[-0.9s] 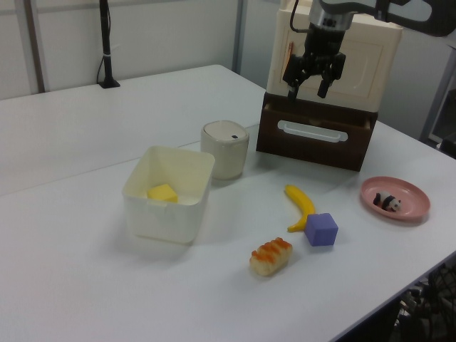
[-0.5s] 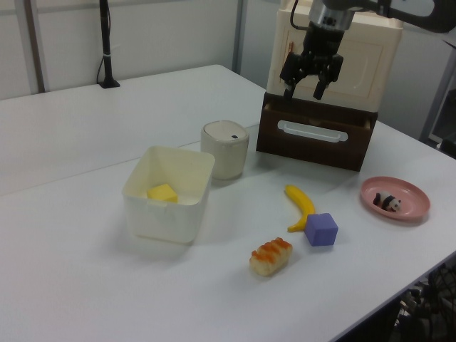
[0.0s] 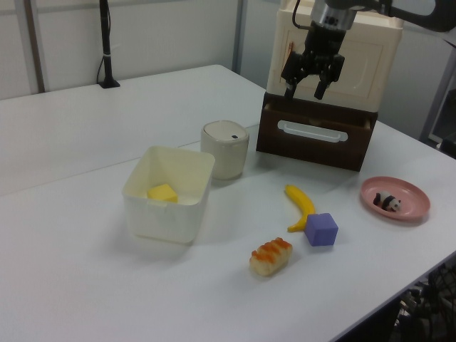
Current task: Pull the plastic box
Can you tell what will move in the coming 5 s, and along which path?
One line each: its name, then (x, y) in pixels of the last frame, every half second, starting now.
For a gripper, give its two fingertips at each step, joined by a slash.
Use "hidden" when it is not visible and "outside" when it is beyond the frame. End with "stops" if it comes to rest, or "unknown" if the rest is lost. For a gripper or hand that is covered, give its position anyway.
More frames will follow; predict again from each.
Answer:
translucent white plastic box: (169, 193) (169, 193) (169, 193) (169, 193) (169, 193) (169, 193) (169, 193) (170, 194) (180, 197) (200, 199) (213, 199)
yellow cube: (162, 198) (162, 198) (162, 198) (162, 198) (162, 198) (162, 198) (162, 198) (163, 199) (172, 201) (192, 203) (205, 204)
gripper: (317, 99)/(289, 100) (315, 99)/(288, 100) (315, 99)/(288, 100) (312, 98)/(285, 99) (248, 124)/(228, 132) (214, 149)/(204, 166) (201, 167)/(196, 187) (203, 174)/(199, 194) (214, 186)/(210, 206) (236, 184)/(232, 202) (250, 180)/(247, 199)

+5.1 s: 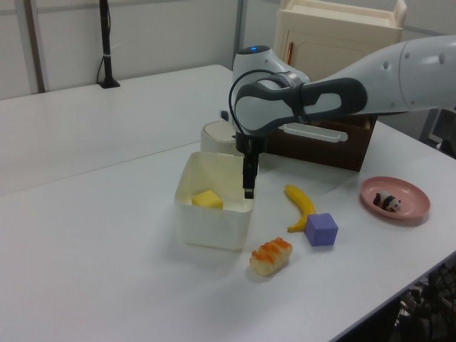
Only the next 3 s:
gripper: (252, 179)/(249, 198) (257, 165)/(250, 184) (268, 120)/(241, 127) (306, 110)/(274, 112) (308, 116)/(276, 117) stops

